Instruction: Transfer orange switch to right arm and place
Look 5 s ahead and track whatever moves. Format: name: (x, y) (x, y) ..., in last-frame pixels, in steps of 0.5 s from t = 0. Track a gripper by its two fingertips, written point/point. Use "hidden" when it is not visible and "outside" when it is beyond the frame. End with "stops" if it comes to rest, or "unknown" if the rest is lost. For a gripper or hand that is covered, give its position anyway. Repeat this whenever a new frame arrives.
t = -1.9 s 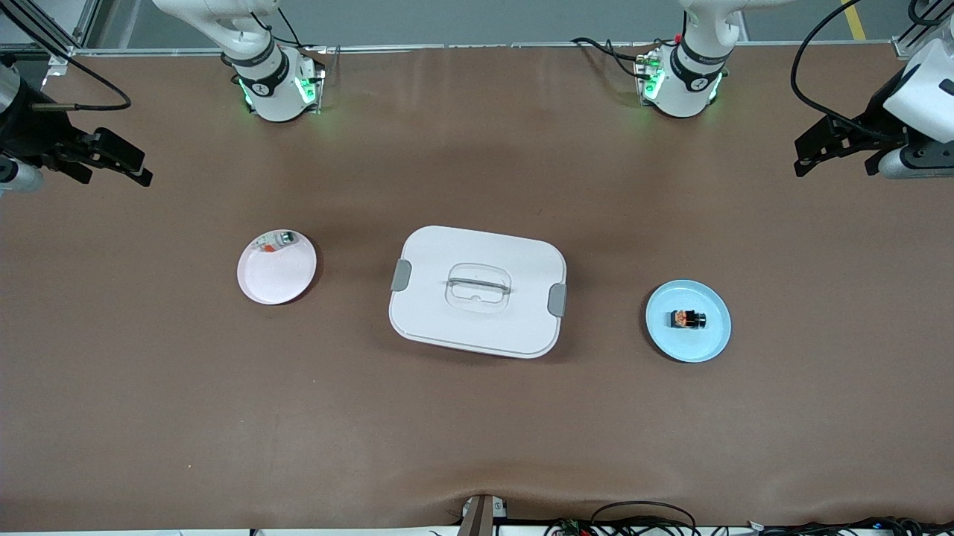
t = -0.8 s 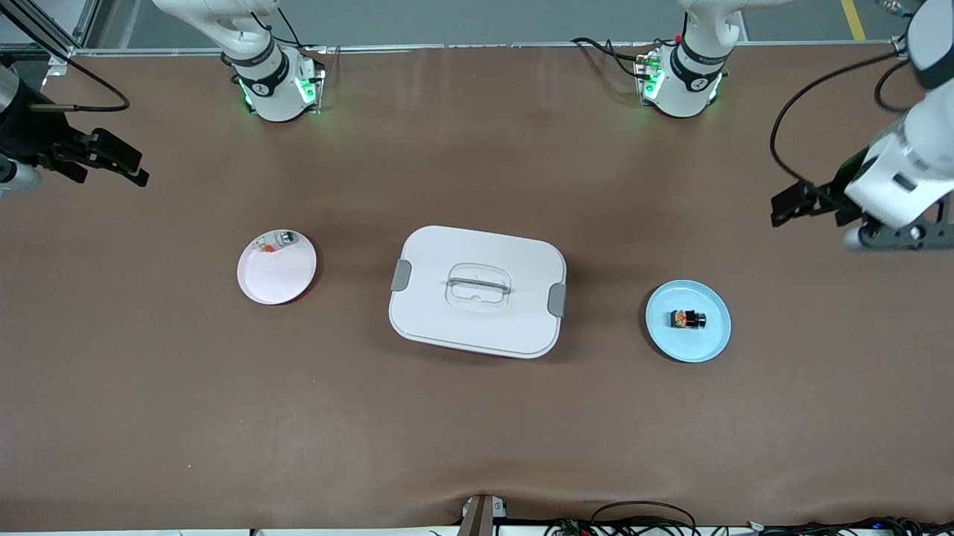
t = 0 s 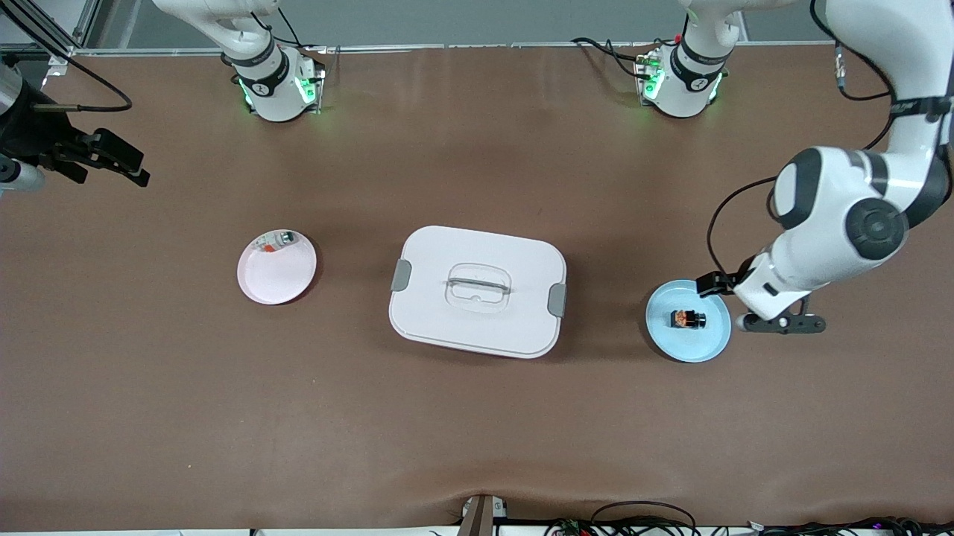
orange and black switch: (687, 319) hidden hidden hidden (684, 317) (684, 316) (696, 311) (706, 303) (665, 295) (582, 278) (495, 273)
robot's left gripper: (705, 293)/(752, 294) (690, 311)/(734, 315) (674, 321)/(715, 325) (670, 320)/(707, 325) (672, 319)/(704, 324) (675, 318)/(705, 322) (691, 316)/(723, 319) (700, 309)/(733, 309) (659, 302)/(691, 295) (576, 285)/(604, 266) (489, 278)/(510, 252)
robot's right gripper: (87, 178)/(144, 181) (86, 179)/(144, 180) (86, 179)/(144, 180) (86, 179)/(144, 180) (86, 180)/(144, 180) (86, 180)/(144, 180) (86, 180)/(144, 180) (85, 180)/(144, 180) (82, 179)/(140, 180) (65, 178)/(124, 180) (57, 171)/(118, 173)

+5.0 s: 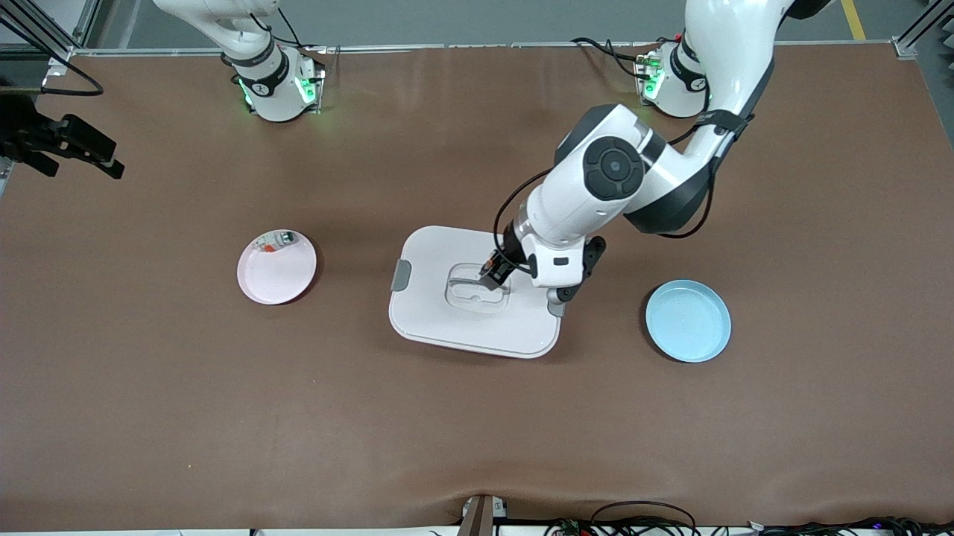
orange and black switch: (490, 272) (458, 256) (444, 248) stops
robot's left gripper: (487, 279)/(507, 252) (449, 267)/(466, 238) (440, 258)/(454, 227) (440, 257)/(453, 225) (441, 256)/(453, 224) (441, 256)/(454, 224) stops
robot's right gripper: (58, 171)/(119, 173) (124, 175)/(170, 176) (225, 205)/(255, 200) (318, 224)/(343, 216) (365, 227)/(386, 213) (393, 238)/(414, 222) (412, 241)/(437, 222) (421, 246)/(447, 229) (436, 243)/(462, 226) (452, 241)/(472, 228) (464, 243)/(474, 237)

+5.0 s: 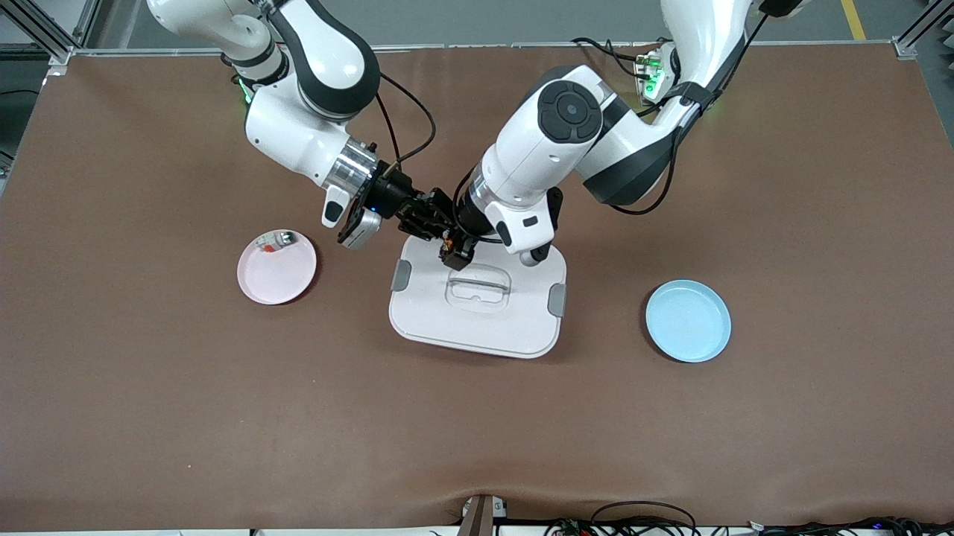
orange and black switch: (450, 249) (450, 249) (451, 253) (452, 258) (438, 267) (394, 268) (345, 263) (315, 257) (293, 249) (285, 250) (280, 254)
robot's left gripper: (447, 260)/(459, 228) (447, 261)/(460, 227) (449, 266)/(465, 222) (500, 281)/(513, 233) (577, 293)/(596, 246) (665, 290)/(703, 254) (750, 308)/(795, 277) (760, 291)/(811, 264) (817, 269)/(881, 255) (858, 217)/(931, 212) (854, 197)/(921, 192)
robot's right gripper: (464, 243)/(474, 237) (464, 243)/(474, 237) (465, 245)/(476, 239) (458, 256)/(470, 245) (439, 267)/(452, 255) (391, 266)/(404, 253) (335, 263)/(346, 247) (304, 261)/(313, 245) (282, 255)/(288, 239) (274, 259)/(279, 243) (263, 262)/(268, 247)

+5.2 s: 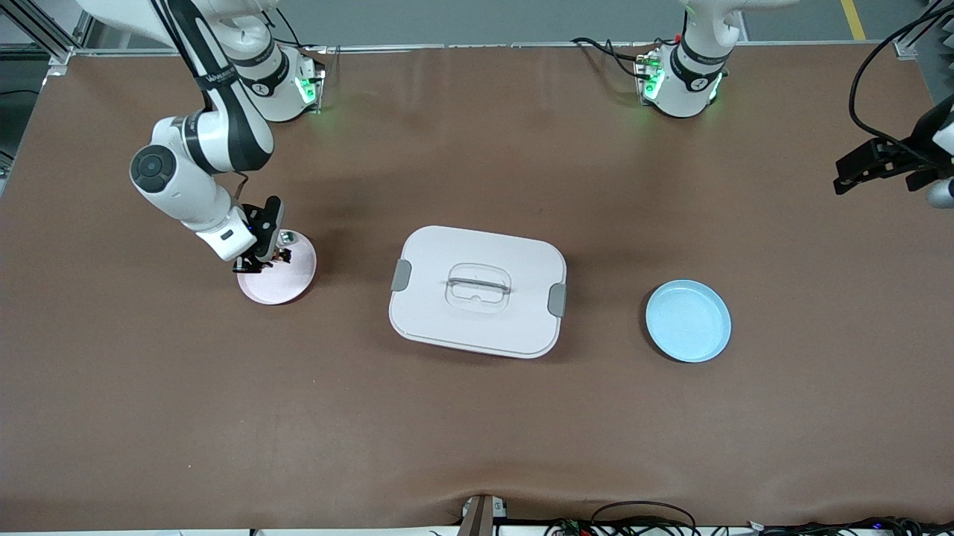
robot's left gripper: (839, 189)/(906, 186) (815, 176)/(884, 176) (799, 169)/(868, 171) (799, 169)/(867, 172) (799, 171)/(864, 170) (796, 170)/(862, 169) (797, 169)/(863, 170) (797, 169)/(863, 170) (799, 169)/(865, 169) (812, 169)/(879, 169) (811, 170)/(878, 169)
robot's right gripper: (266, 266)/(270, 250) (269, 277)/(273, 263) (272, 281)/(276, 267) (269, 285)/(274, 267) (262, 293)/(273, 258) (255, 284)/(267, 248) (218, 260)/(239, 223) (154, 220)/(193, 193) (128, 196)/(178, 186) (85, 186)/(141, 178) (60, 185)/(119, 178)

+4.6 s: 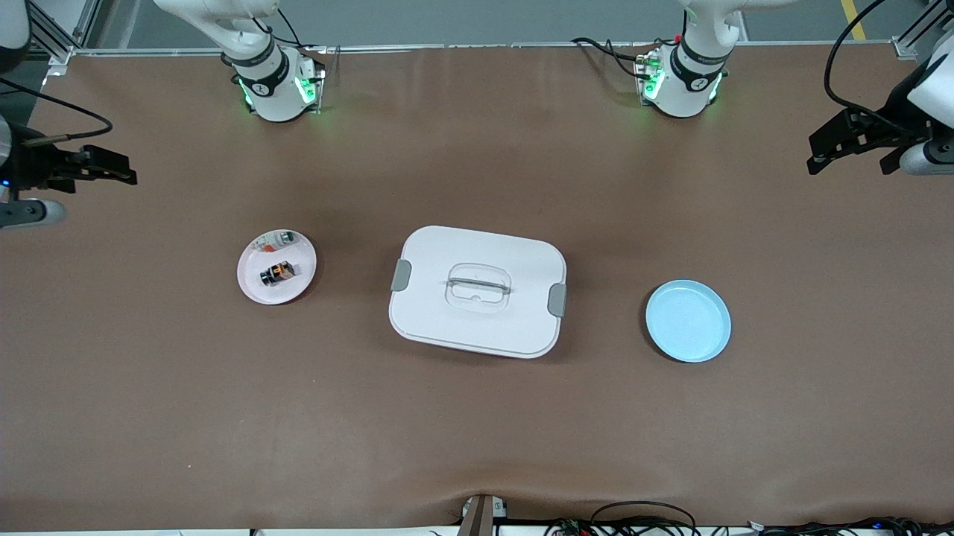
robot's right gripper: (76, 186)/(133, 178) (62, 186)/(121, 178) (64, 185)/(122, 180) (72, 187)/(128, 183) (83, 175)/(138, 170) (83, 174)/(139, 170) (89, 171)/(145, 168) (78, 170)/(135, 168) stops

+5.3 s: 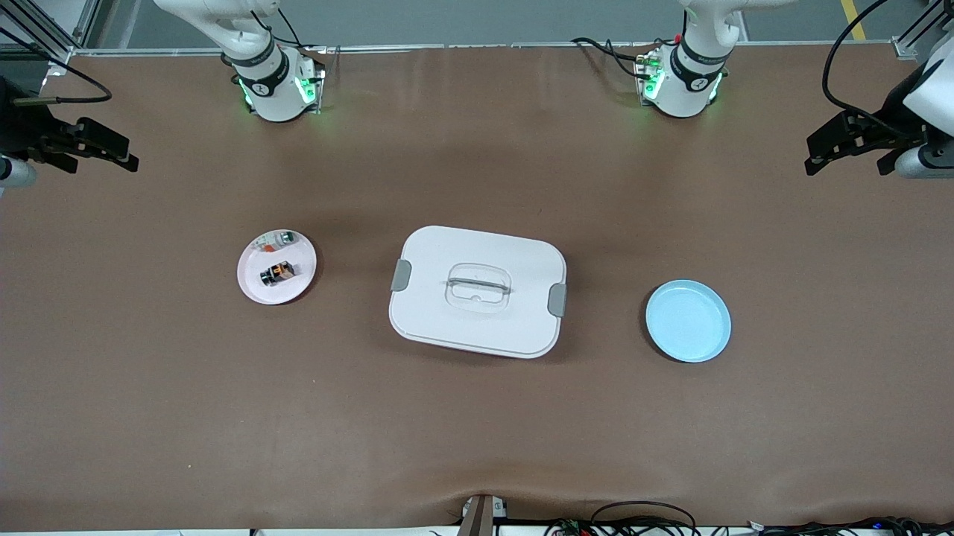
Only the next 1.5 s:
robot's right gripper: (78, 167)/(134, 166) (70, 175)/(128, 174) (58, 184)/(118, 184) (56, 185)/(117, 185)

